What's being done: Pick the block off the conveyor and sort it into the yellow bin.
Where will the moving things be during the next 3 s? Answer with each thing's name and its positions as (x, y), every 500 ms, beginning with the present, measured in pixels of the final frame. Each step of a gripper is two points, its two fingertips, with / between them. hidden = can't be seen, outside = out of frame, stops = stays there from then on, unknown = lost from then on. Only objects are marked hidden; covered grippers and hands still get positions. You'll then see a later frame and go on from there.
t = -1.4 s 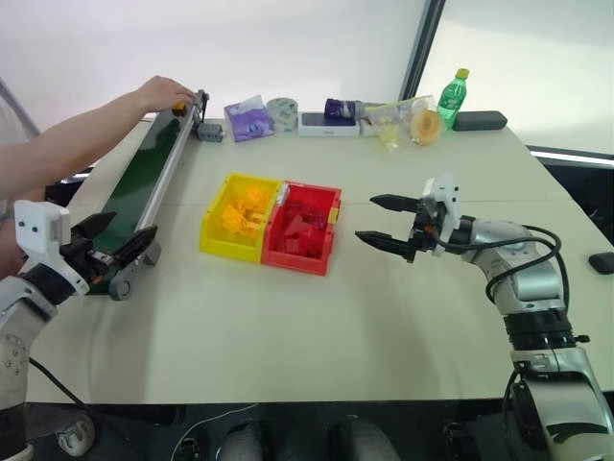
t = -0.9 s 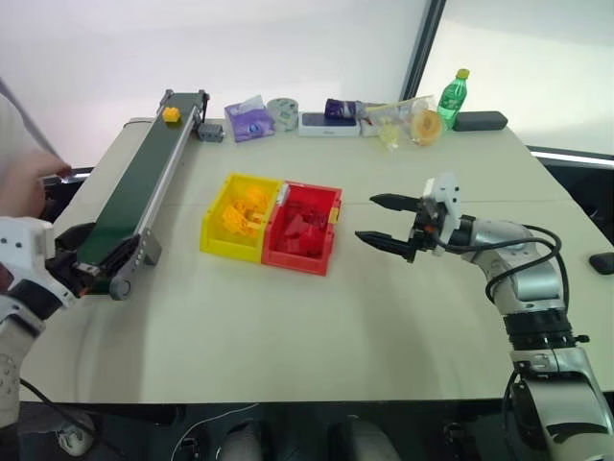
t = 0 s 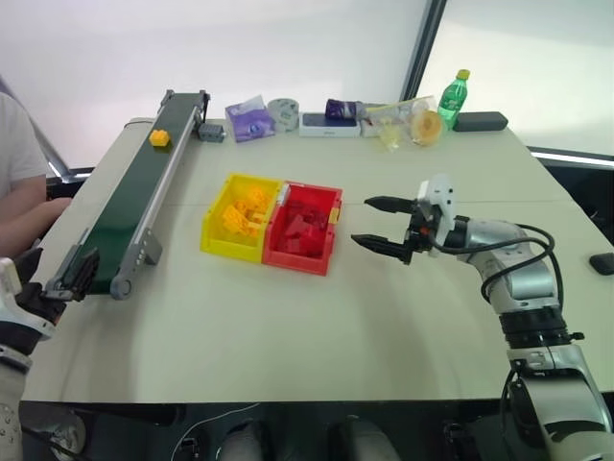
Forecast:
yellow toy block: (159, 138) (151, 153) (141, 172) (129, 192) (118, 213) (114, 216) (190, 192)
left gripper: (42, 248)/(97, 248) (36, 247)/(92, 248) (47, 239)/(101, 241) (70, 227)/(118, 231) (89, 217)/(133, 223) (105, 209)/(131, 214) (185, 184)/(205, 188)
right gripper: (365, 201)/(350, 236) (364, 201)/(350, 236) (361, 202)/(349, 238) (357, 204)/(346, 242) (353, 206)/(344, 245) (355, 203)/(346, 242) (368, 194)/(352, 230)

